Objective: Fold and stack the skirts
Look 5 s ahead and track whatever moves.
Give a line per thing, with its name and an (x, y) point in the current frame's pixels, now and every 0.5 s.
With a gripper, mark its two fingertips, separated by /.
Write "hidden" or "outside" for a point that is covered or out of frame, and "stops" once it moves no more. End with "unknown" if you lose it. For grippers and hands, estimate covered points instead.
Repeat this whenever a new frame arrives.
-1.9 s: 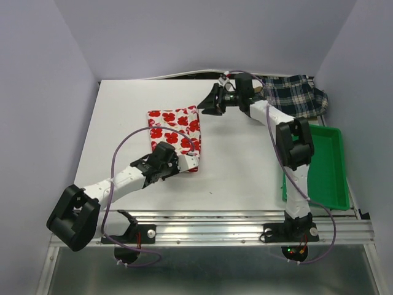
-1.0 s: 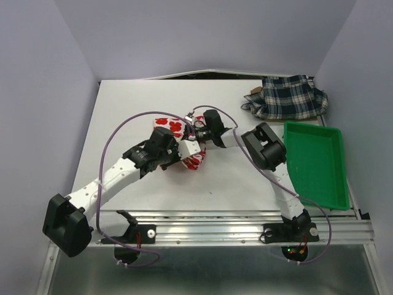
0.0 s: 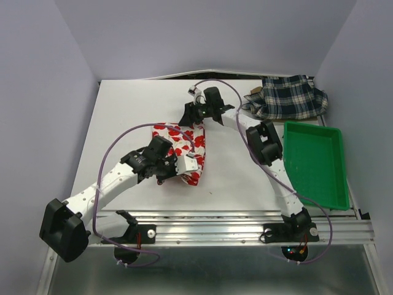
white skirt with red flowers: (179, 153) (182, 155) (184, 162) (183, 160) (182, 157) (180, 157) (177, 159) stops
robot's left gripper: (173, 174)/(173, 174) (177, 167)/(177, 167) (181, 155)/(181, 155) (176, 149)/(176, 149) (178, 138)/(178, 143) (166, 117)/(171, 129) (165, 122)/(173, 133) (162, 138)/(167, 142) (168, 153)/(169, 154) (174, 145)/(180, 149) (157, 132)/(167, 137)
robot's right gripper: (178, 125)/(184, 122) (182, 135)/(184, 133) (183, 148)/(185, 146) (184, 151)/(185, 149) (183, 151)/(184, 150) (183, 151)/(184, 149) (184, 149)/(185, 147) (193, 128)/(197, 126) (192, 132)/(195, 132) (211, 136)/(220, 136) (199, 138)/(208, 139)

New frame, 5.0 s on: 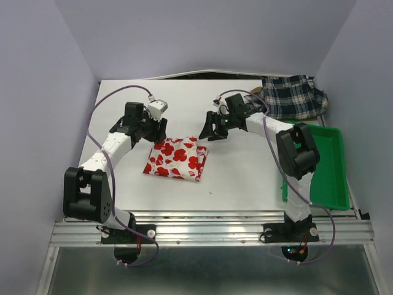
white skirt with red flowers: (176, 159) (176, 159) (176, 159) (176, 158) (176, 157) (178, 154) stops
robot's left gripper: (157, 132)/(167, 137) (150, 137)/(159, 138) (158, 140)/(166, 139) (157, 142)/(165, 139) (152, 139)/(162, 136) (173, 129)/(182, 136) (188, 155)/(191, 166) (195, 169)/(196, 175) (196, 166)/(196, 166) (195, 160)/(197, 171) (196, 168)/(196, 168)
robot's right gripper: (199, 138)/(208, 139) (194, 142)/(197, 143) (196, 143)/(196, 143) (199, 147)/(199, 147) (203, 149)/(203, 149) (199, 140)/(200, 140) (204, 127)/(213, 129) (210, 150)/(222, 158) (208, 152)/(219, 160) stops

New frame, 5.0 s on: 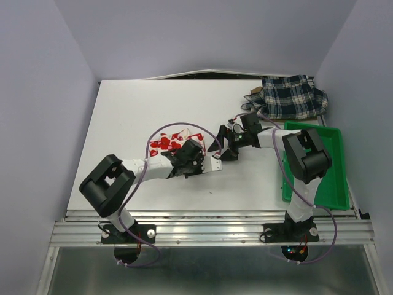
white skirt with red flowers: (177, 151) (176, 149) (177, 149) (179, 149) (182, 150) (211, 128) (236, 104) (258, 94) (276, 86) (283, 84) (285, 87)
robot's left gripper: (196, 168)/(196, 168) (194, 163)/(194, 163) (196, 160)/(196, 160) (196, 161)/(196, 161) (193, 153)/(196, 163) (173, 125)/(181, 137) (173, 131)/(182, 142) (173, 133)/(182, 144) (175, 135)/(183, 145) stops
robot's right gripper: (208, 151)/(218, 159) (204, 150)/(214, 158) (191, 150)/(199, 159) (185, 148)/(190, 155) (189, 153)/(189, 153) (220, 127)/(220, 127) (241, 100)/(241, 100) (262, 95)/(262, 95) (282, 87)/(282, 87) (294, 86)/(294, 86) (295, 87)/(307, 83)

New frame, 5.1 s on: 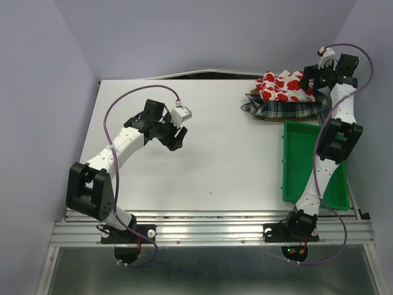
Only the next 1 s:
robot's left gripper: (174, 137)/(182, 146) (158, 118)/(174, 129) (159, 117)/(175, 126)
robot's right gripper: (298, 83)/(314, 79) (302, 77)/(320, 75) (241, 103)/(254, 100)

